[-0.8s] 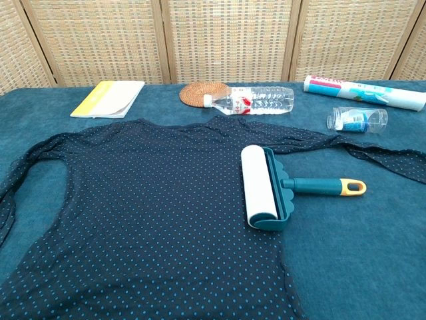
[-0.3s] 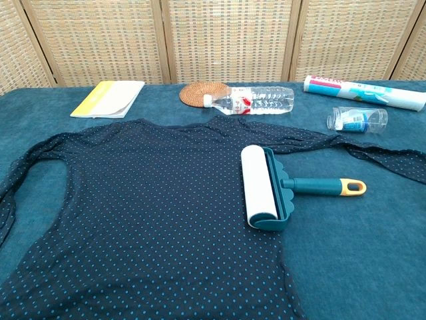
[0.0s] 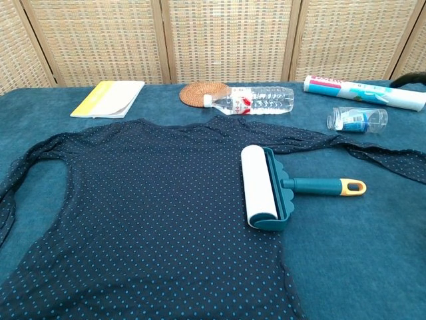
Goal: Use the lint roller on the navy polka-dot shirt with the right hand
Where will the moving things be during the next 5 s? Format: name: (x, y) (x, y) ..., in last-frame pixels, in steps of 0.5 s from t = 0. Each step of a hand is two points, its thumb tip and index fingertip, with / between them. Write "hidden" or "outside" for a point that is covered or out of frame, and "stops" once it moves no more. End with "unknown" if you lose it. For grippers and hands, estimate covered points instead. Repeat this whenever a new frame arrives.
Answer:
teal lint roller: (285, 187) (285, 187) (285, 187) (285, 187) (274, 180) (248, 164) (241, 162) (206, 195) (178, 224) (165, 241) (218, 207)
five-fingered robot hand: outside (326, 190)/(307, 158) (322, 195)/(307, 170) (319, 197)/(308, 178) (309, 185)/(299, 168) (285, 153)/(272, 139) (272, 140)/(260, 131) (244, 173)/(230, 163) (221, 201)/(205, 191) (210, 215)/(194, 205) (259, 184)/(242, 174)

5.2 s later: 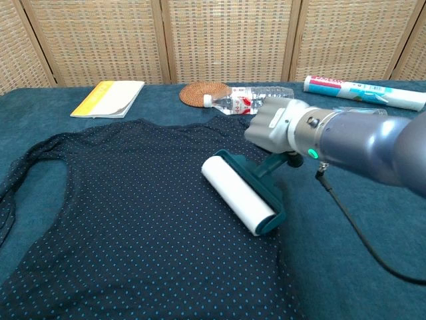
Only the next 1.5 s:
teal lint roller: (254, 183) (274, 172) (271, 179) (271, 179)
five-fingered robot hand: (292, 163)/(274, 153) (310, 152)/(292, 143) (351, 145)/(289, 91) (405, 146)/(362, 65)

